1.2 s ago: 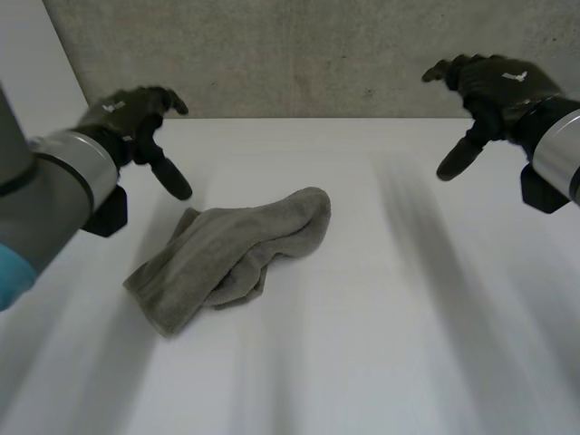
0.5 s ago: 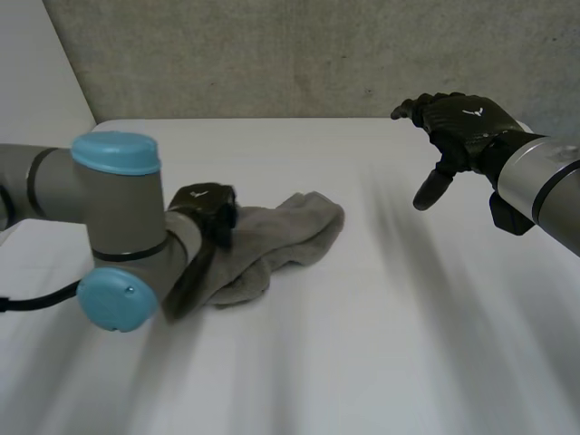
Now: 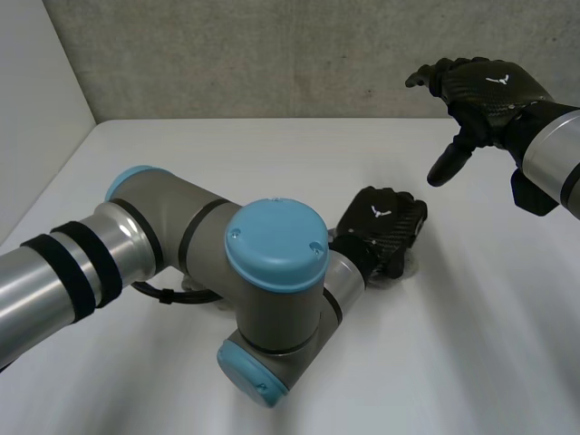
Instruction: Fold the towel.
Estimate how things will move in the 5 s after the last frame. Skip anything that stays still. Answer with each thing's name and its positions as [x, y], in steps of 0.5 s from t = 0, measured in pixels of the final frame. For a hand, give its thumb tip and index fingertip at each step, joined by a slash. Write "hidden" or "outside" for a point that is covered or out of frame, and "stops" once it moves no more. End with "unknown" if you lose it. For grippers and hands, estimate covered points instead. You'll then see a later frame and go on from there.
grey towel: [302, 265] [297, 267] [297, 267] [300, 268] [304, 266] [312, 143] [318, 79] [315, 223] [314, 227] [322, 236] [313, 115]
left black-gloved robot hand: [394, 274]/[420, 227] [273, 169]/[292, 79] [238, 214]/[255, 166] [229, 241]/[244, 195] [231, 238]/[240, 207] outside outside [206, 247]/[217, 220] [188, 256]/[201, 229] [169, 241]/[182, 215] outside
right black-gloved robot hand: [433, 181]/[408, 84] [432, 198]/[391, 102] [306, 304]/[285, 272] [310, 306]/[295, 284] [334, 282]/[316, 260] outside outside [396, 263]/[369, 232] [417, 278]/[386, 244] [446, 279]/[405, 244] outside

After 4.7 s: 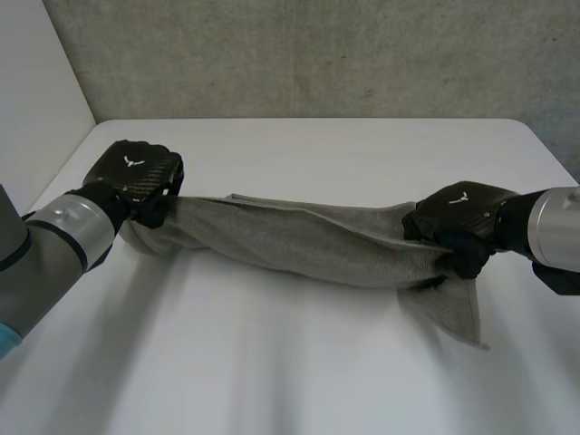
grey towel: [317, 247] [311, 27] [313, 227] [310, 231] [309, 233] [309, 233] [320, 247] [316, 257] [312, 220] [308, 191] [305, 192]
left black-gloved robot hand: [161, 220]/[174, 194] outside [188, 269]/[200, 240] [173, 256]/[186, 215] [182, 249]/[198, 204] [199, 260]/[216, 236] [172, 276]/[190, 250] [149, 312]/[165, 282] [130, 232]/[141, 207] [159, 173]/[165, 156] [149, 209]/[156, 186]
right black-gloved robot hand: [456, 268]/[410, 237] outside [416, 272]/[391, 242] [423, 285]/[397, 253] [425, 296]/[398, 262] [425, 299]/[398, 264] [458, 309]/[429, 285] [475, 339]/[451, 308] [481, 199]/[465, 174] [457, 129]/[442, 105] [464, 196]/[447, 169]

